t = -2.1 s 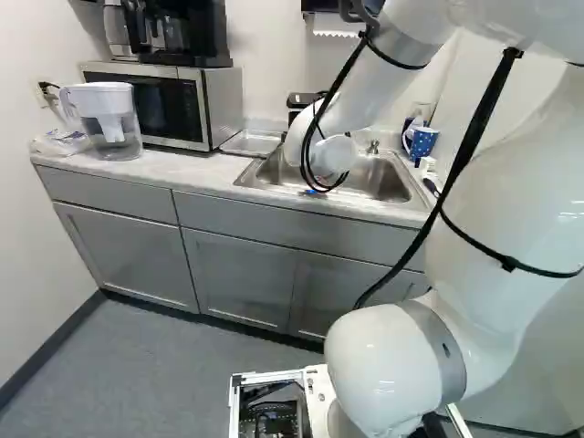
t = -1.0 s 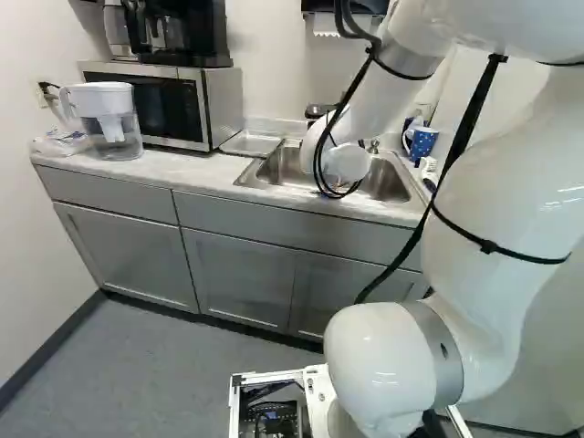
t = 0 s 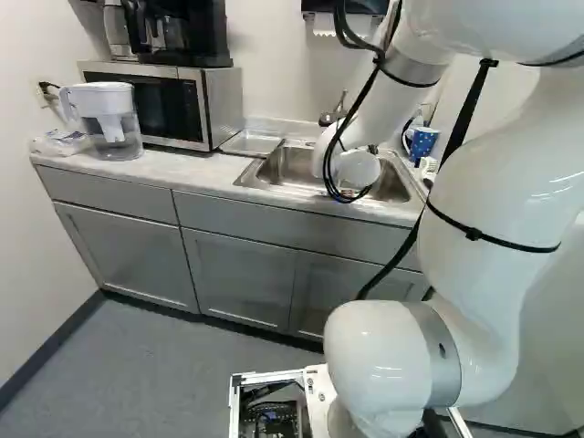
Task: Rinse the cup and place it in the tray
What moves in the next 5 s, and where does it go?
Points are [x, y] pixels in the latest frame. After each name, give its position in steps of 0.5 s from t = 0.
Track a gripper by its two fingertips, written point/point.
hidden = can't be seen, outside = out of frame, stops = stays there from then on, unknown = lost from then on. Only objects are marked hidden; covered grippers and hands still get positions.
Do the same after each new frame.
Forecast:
black robot gripper: [318, 150]/[343, 151] [326, 150]/[351, 152] [330, 151]/[355, 152] stops

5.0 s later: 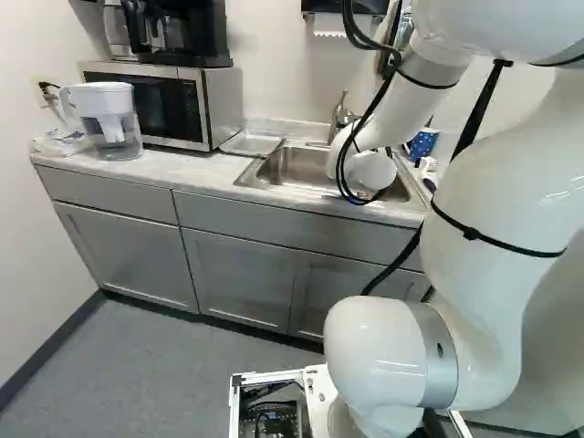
black robot gripper: [330, 151]/[356, 152] [330, 151]/[356, 152] [330, 151]/[356, 152] [325, 151]/[350, 152] [315, 149]/[340, 151] [303, 146]/[328, 149] [291, 140]/[316, 147] [280, 134]/[304, 145] [279, 131]/[299, 146] [281, 129]/[296, 148] [283, 127]/[294, 151]

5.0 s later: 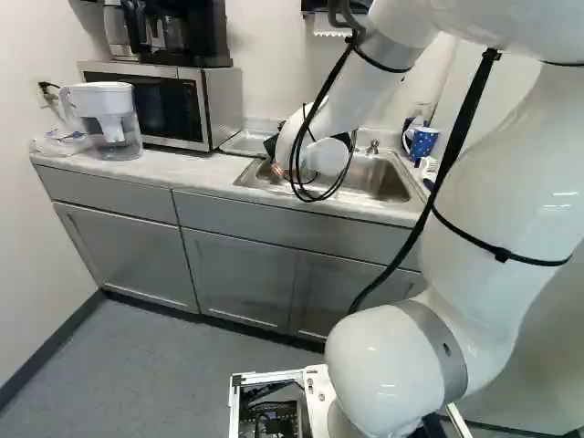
black robot gripper: [283, 127]/[294, 151] [287, 126]/[290, 151] [291, 126]/[287, 151] [295, 128]/[283, 150] [295, 128]/[283, 150] [296, 129]/[281, 148] [298, 131]/[280, 147] [298, 131]/[279, 147] [296, 128]/[282, 149] [292, 127]/[287, 151] [288, 126]/[290, 151]

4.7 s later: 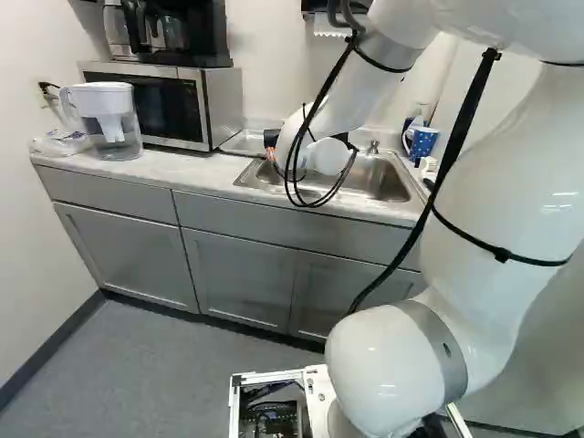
black robot gripper: [290, 126]/[288, 151] [287, 126]/[291, 151] [283, 127]/[294, 151] [281, 129]/[297, 148] [279, 132]/[299, 146] [277, 135]/[301, 142] [276, 138]/[302, 140] [273, 136]/[298, 137] [264, 130]/[288, 132] [255, 124]/[278, 126] [252, 125]/[274, 127]

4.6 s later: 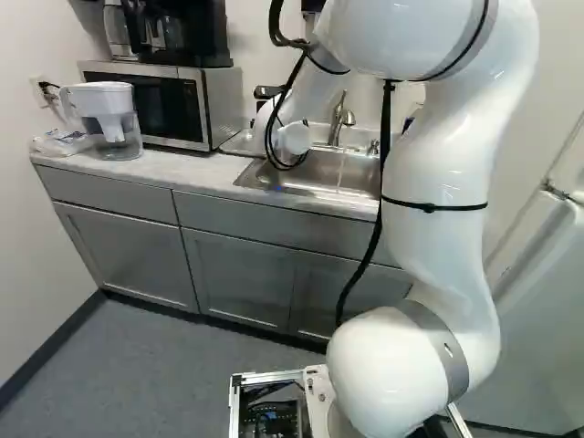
black robot gripper: [254, 123]/[276, 125] [251, 125]/[274, 127] [248, 128]/[271, 130] [247, 129]/[270, 130] [247, 129]/[270, 131] [246, 130]/[271, 131] [242, 130]/[277, 132] [241, 125]/[278, 126] [241, 116]/[279, 118] [241, 108]/[279, 109] [246, 98]/[284, 99]

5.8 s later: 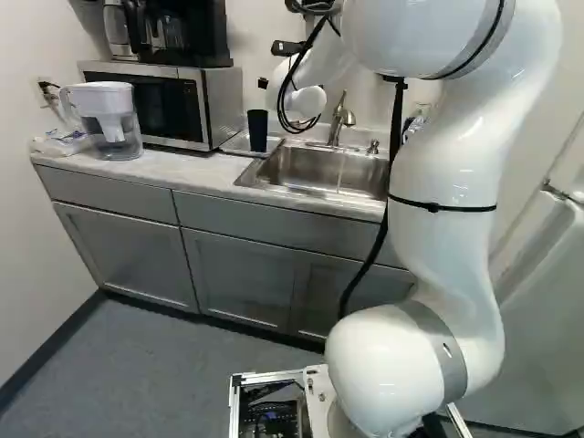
black robot gripper: [262, 83]/[300, 85] [274, 78]/[313, 80] [287, 73]/[326, 75] [299, 71]/[338, 73] [310, 70]/[349, 72] [309, 76]/[348, 78] [311, 79]/[349, 81] [310, 81]/[349, 83] stops

